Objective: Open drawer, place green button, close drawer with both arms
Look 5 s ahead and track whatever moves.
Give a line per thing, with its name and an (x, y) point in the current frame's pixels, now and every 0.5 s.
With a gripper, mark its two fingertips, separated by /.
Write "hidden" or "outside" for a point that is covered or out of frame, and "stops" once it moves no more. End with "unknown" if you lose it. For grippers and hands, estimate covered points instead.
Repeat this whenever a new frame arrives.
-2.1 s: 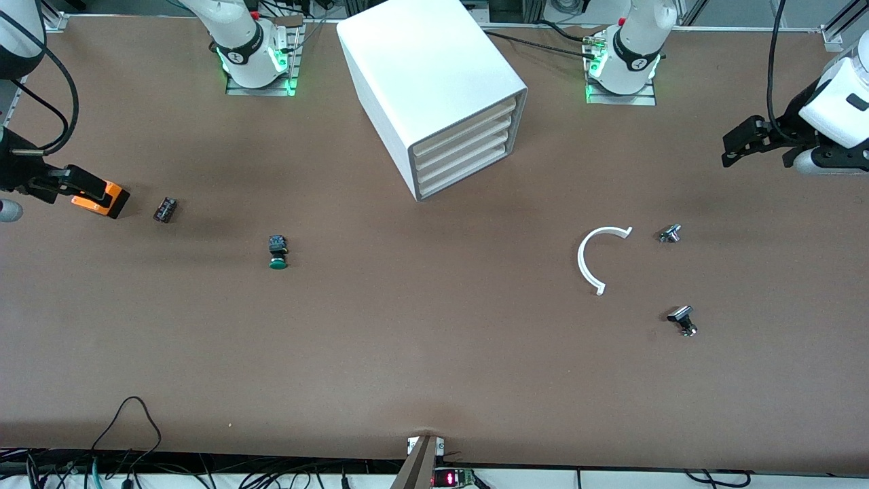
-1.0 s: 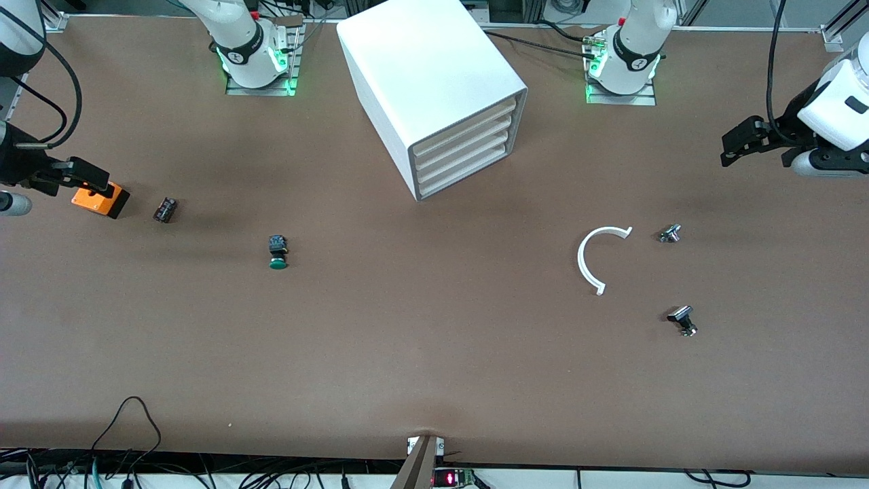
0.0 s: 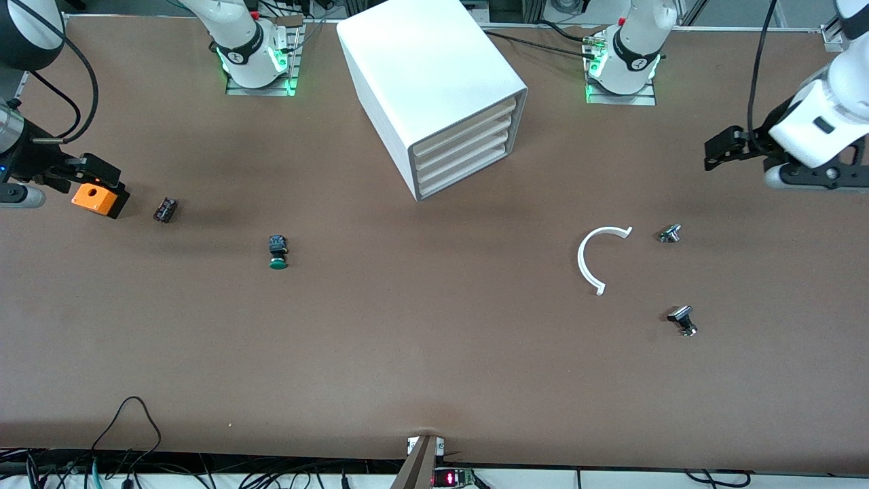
green push button: (278, 251) (278, 251) (278, 251) (278, 251) (278, 251) (278, 251) (278, 251) (278, 251) (285, 257) (296, 266) (307, 275)
white drawer: (443, 125) (443, 125) (443, 125) (443, 125) (443, 125) (443, 125) (443, 125) (465, 159) (480, 183) stops
robot's left gripper: (707, 165)/(762, 167) (689, 166)/(743, 170) (653, 178)/(699, 183) (580, 184)/(613, 188) (503, 183)/(526, 185) (475, 153)/(493, 160) (473, 142)/(482, 147) (486, 163)/(490, 166) (512, 198)/(516, 200) (525, 221)/(542, 230) (619, 241)/(647, 258)
robot's right gripper: (70, 189)/(120, 191) (84, 199)/(132, 201) (141, 237)/(186, 236) (190, 268)/(230, 265) (236, 262)/(274, 259) (253, 253)/(288, 250) (261, 246)/(296, 241) (262, 246)/(297, 240) (271, 248)/(290, 244) (272, 251)/(288, 248) (293, 268)/(310, 262)

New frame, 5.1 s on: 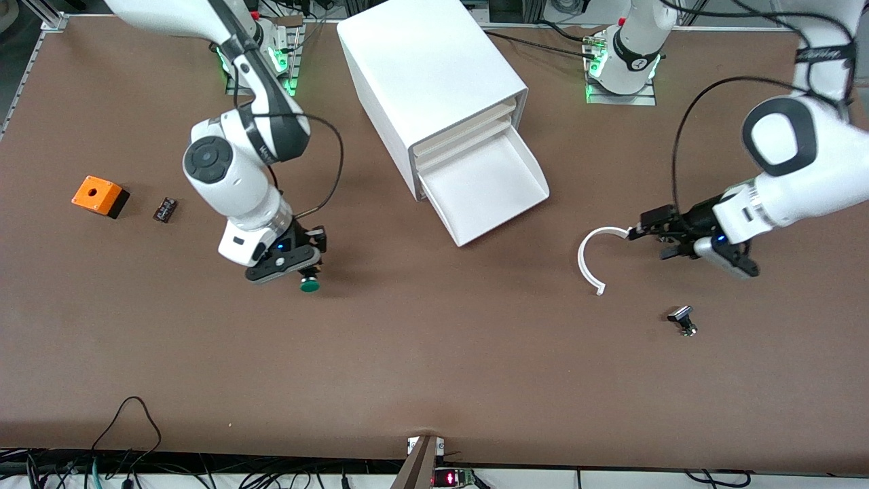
green push button: (308, 276) (393, 248) (458, 214) (479, 195) stops
robot's left gripper: (631, 237)/(660, 255) (742, 187)/(789, 208) (758, 178)/(815, 187) (751, 178)/(808, 186) (753, 178)/(811, 186) (752, 179)/(810, 186) (748, 182)/(805, 190) (731, 191)/(785, 199) (695, 202)/(742, 205) (597, 228)/(636, 216) (537, 241)/(568, 224)
robot's right gripper: (300, 269)/(318, 262) (384, 249)/(396, 234) (447, 231)/(450, 215) (469, 206)/(466, 191) (473, 205)/(468, 192) (472, 205)/(467, 192) (475, 208)/(470, 189) (483, 221)/(479, 188) (430, 260)/(442, 220) (392, 263)/(417, 228) (296, 266)/(333, 240)

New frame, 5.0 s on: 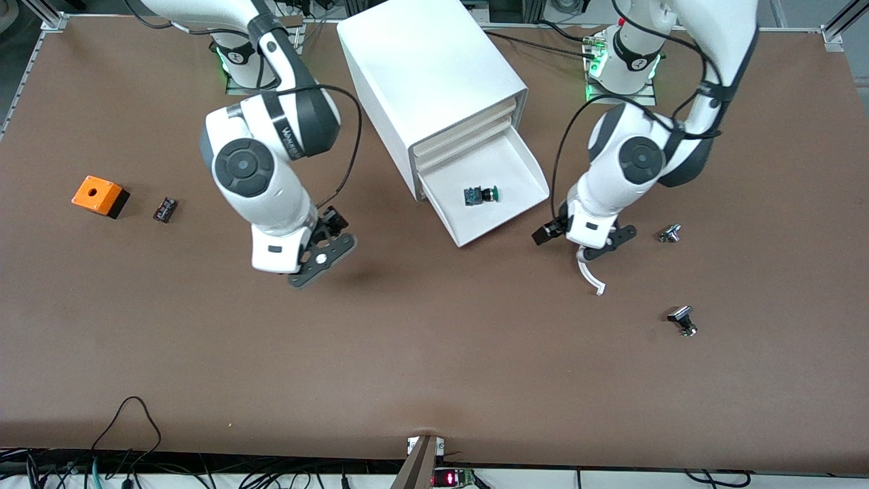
white drawer: (482, 187) (482, 187) (475, 177) (451, 139) (443, 125) stops
robot's left gripper: (537, 241)/(568, 224) (509, 240)/(537, 223) (495, 223)/(524, 208) (466, 185)/(496, 174) (460, 171)/(491, 159) (532, 232)/(564, 218) (642, 213)/(683, 208) (695, 186)/(746, 182) (704, 186)/(757, 185) (719, 194)/(773, 193) (718, 194)/(773, 193)
robot's right gripper: (297, 266)/(334, 240) (256, 249)/(301, 253) (135, 230)/(180, 243) (81, 212)/(129, 220) (89, 211)/(138, 214) (87, 200)/(136, 203) (77, 201)/(126, 205) (73, 201)/(123, 205) stops

